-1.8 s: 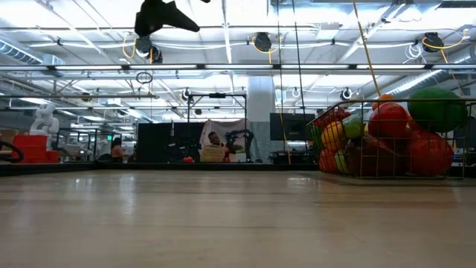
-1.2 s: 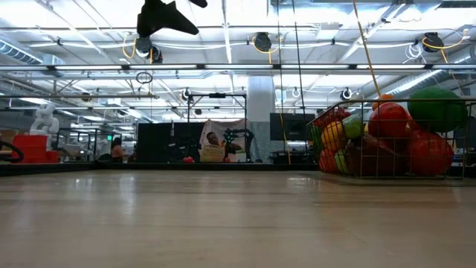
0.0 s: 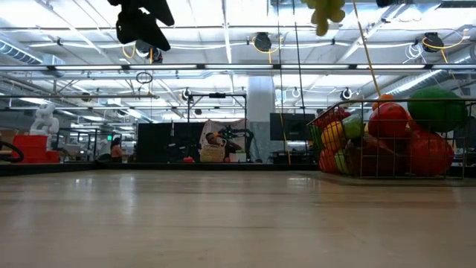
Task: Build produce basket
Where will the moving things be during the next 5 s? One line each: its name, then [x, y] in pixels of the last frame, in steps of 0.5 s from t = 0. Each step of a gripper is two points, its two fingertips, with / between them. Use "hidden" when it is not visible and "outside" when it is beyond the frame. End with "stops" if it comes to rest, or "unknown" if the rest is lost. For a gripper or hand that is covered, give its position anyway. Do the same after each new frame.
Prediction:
green grape bunch: [324, 4] [350, 25] [363, 50] [364, 70] [366, 83] [371, 90] [369, 98] stops
robot's left gripper: [169, 50]/[173, 27] [168, 51]/[174, 27] [175, 56]/[185, 35] [175, 56]/[186, 34] [174, 55]/[186, 32] [173, 55]/[186, 32] [182, 41]/[197, 13] [206, 8]/outside outside outside [150, 28]/[150, 27]
robot's right gripper: outside outside [360, 31]/[364, 37] [361, 58]/[365, 63] [366, 74]/[371, 78] [379, 65]/[392, 76] outside/[389, 7] outside outside outside outside

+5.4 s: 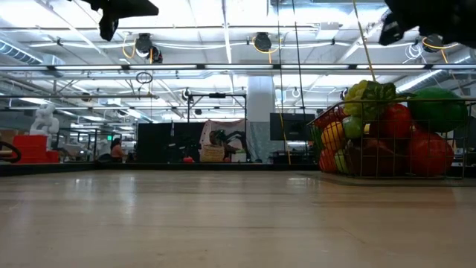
robot's left gripper: [160, 13]/[160, 12] [160, 14]/[160, 14] [159, 7]/[159, 7] [157, 8]/[157, 8] [134, 24]/[134, 24] [109, 48]/[109, 48] [103, 48]/[103, 48] [112, 62]/[111, 62] [116, 66]/[115, 66] stops
robot's right gripper: outside outside [382, 37]/[382, 37] [381, 60]/[381, 60] [375, 54]/[375, 54] stops

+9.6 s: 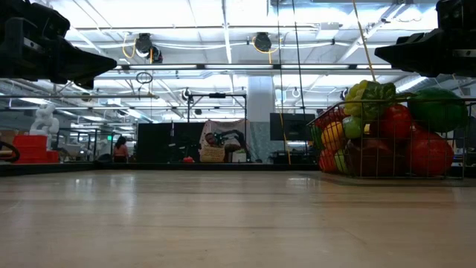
robot's right gripper: [375, 54]/[375, 54] [375, 52]/[375, 52] [375, 52]/[375, 52] [379, 50]/[379, 50] [379, 50]/[379, 50] [379, 50]/[379, 50] [378, 52]/[378, 52] [378, 52]/[378, 52] [364, 61]/[364, 61] stops

